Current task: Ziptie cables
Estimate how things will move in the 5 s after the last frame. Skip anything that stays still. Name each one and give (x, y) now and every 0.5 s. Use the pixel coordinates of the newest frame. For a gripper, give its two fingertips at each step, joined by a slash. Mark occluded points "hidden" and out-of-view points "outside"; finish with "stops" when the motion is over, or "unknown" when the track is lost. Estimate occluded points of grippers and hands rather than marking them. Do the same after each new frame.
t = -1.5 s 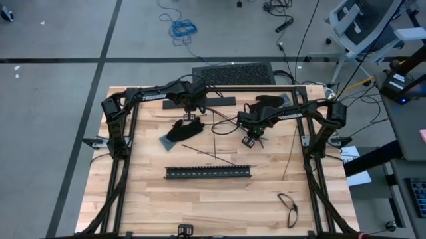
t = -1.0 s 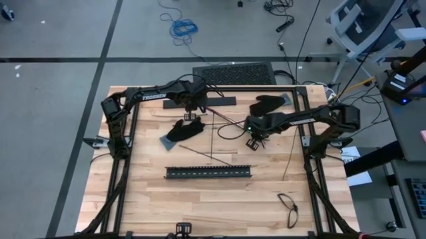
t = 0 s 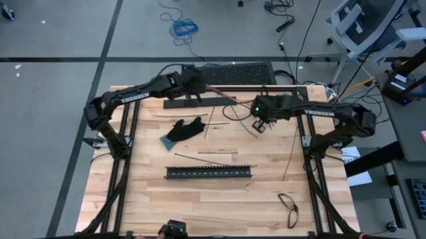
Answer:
multicolored wire bundle: (232, 99) (234, 94) (236, 90) (253, 109) (259, 123) (264, 132) (271, 146) (270, 152) (263, 153) (260, 158) (257, 156)
robot's left gripper: (194, 80)/(194, 82) (185, 72)/(186, 74) (191, 75)/(192, 77) (216, 106)/(217, 108) (210, 136)/(210, 137) (228, 131)/(228, 132) (243, 144)/(243, 146) (243, 150)/(243, 152) (234, 156)/(234, 157) (227, 169)/(226, 171) (218, 165)/(218, 166)
robot's right gripper: (265, 117)/(265, 117) (269, 102)/(269, 102) (270, 105)/(270, 105) (283, 117)/(283, 117) (283, 136)/(283, 136) (286, 146)/(287, 146) (295, 156)/(295, 156) (296, 157)/(296, 157) (293, 154)/(293, 154) (292, 149)/(292, 149) (291, 140)/(291, 140)

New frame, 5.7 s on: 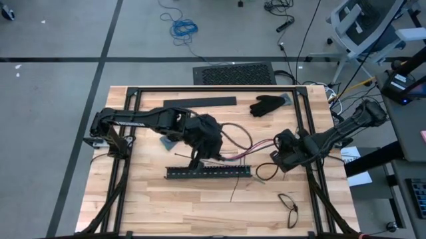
multicolored wire bundle: (256, 147) (268, 126) (256, 132) (246, 136) (245, 138) (237, 126) (238, 122) stops
robot's left gripper: (216, 161)/(216, 162) (233, 134)/(233, 135) (230, 118)/(230, 119) (224, 125)/(224, 126) (219, 125)/(218, 126) (214, 111)/(214, 112) (217, 107)/(217, 108) (215, 107)/(215, 108) stops
robot's right gripper: (281, 143)/(281, 143) (294, 132)/(294, 132) (292, 128)/(293, 127) (275, 129)/(282, 126) (252, 123)/(259, 119) (243, 123)/(247, 118) (235, 128)/(239, 123) (237, 121)/(241, 114) (239, 120)/(244, 112) (232, 124)/(237, 115) (234, 127)/(239, 117)

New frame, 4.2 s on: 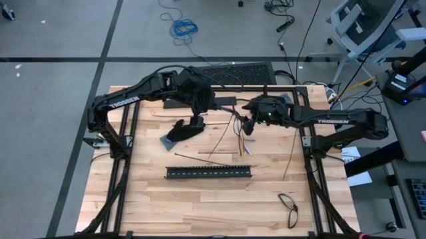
multicolored wire bundle: (237, 120) (236, 121) (235, 123) (234, 124) (234, 124) (233, 114) (233, 105) (235, 98) (239, 90) (240, 88) (237, 93)
robot's left gripper: (215, 107)/(215, 108) (214, 107)/(214, 108) (213, 106)/(213, 107) (213, 105)/(213, 107) (213, 104)/(213, 105) (214, 96)/(214, 97) (213, 84)/(213, 85) (219, 76)/(219, 77) (217, 70)/(217, 72) (217, 69)/(218, 71) (211, 69)/(211, 70)
robot's right gripper: (237, 116)/(243, 108) (235, 131)/(239, 121) (231, 124)/(237, 114) (226, 124)/(231, 114) (228, 120)/(230, 117) (225, 120)/(227, 117) (224, 119)/(226, 116) (221, 115)/(224, 113) (222, 115)/(224, 112) (223, 114)/(223, 114) (227, 120)/(227, 120)

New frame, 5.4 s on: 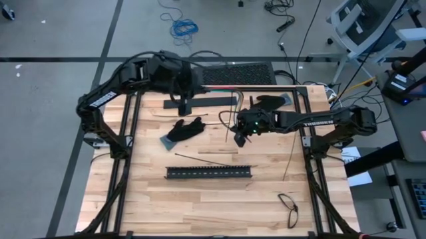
multicolored wire bundle: (237, 100) (234, 110) (227, 132) (225, 153) (222, 161) (219, 165) (218, 167) stops
robot's left gripper: (204, 88)/(204, 89) (191, 111)/(191, 112) (184, 139)/(184, 140) (179, 155)/(179, 156) (177, 164)/(177, 165) (175, 169)/(175, 170) (175, 169)/(175, 169) (171, 166)/(171, 169) (171, 169)/(171, 173) (171, 167)/(171, 175) (176, 168)/(175, 177)
robot's right gripper: (230, 128)/(230, 128) (245, 141)/(245, 141) (248, 154)/(248, 154) (253, 166)/(253, 166) (254, 171)/(254, 171) (253, 173)/(253, 173) (253, 176)/(253, 176) (260, 176)/(260, 176) (258, 176)/(258, 176) (259, 178)/(261, 173) (264, 169)/(268, 160)

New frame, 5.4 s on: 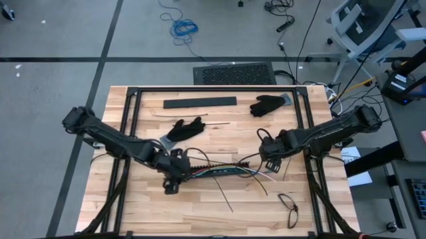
robot's left gripper: (185, 173)/(184, 181) (189, 176)/(190, 184) (189, 174)/(190, 182) (189, 176)/(190, 179) (185, 173)/(185, 174) (179, 170)/(179, 171) (179, 171)/(179, 172) (179, 171)/(179, 172) (179, 171)/(179, 172) (179, 171)/(179, 172) (175, 169)/(175, 171)
robot's right gripper: (272, 158)/(276, 150) (275, 155)/(279, 147) (275, 155)/(278, 147) (275, 155)/(278, 146) (275, 155)/(278, 146) (255, 163)/(258, 155) (242, 167)/(246, 159) (239, 166)/(242, 158) (238, 167)/(241, 161) (241, 165)/(241, 165) (243, 167)/(243, 167)

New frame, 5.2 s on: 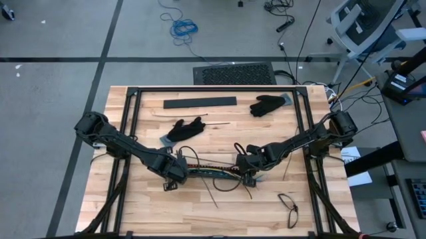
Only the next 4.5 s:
robot's left gripper: (173, 169)/(173, 170) (170, 168)/(170, 169) (167, 170)/(167, 171) (168, 169)/(168, 173) (170, 171)/(170, 177) (174, 168)/(172, 179) (175, 156)/(174, 167) (176, 153)/(175, 164) (180, 148)/(178, 159) (180, 143)/(178, 154)
robot's right gripper: (244, 170)/(244, 170) (246, 174)/(246, 174) (246, 176)/(246, 176) (246, 176)/(246, 176) (245, 176)/(245, 176) (245, 176)/(245, 175) (247, 172)/(247, 170) (244, 171)/(246, 165) (247, 169)/(250, 161) (246, 197)/(251, 195)

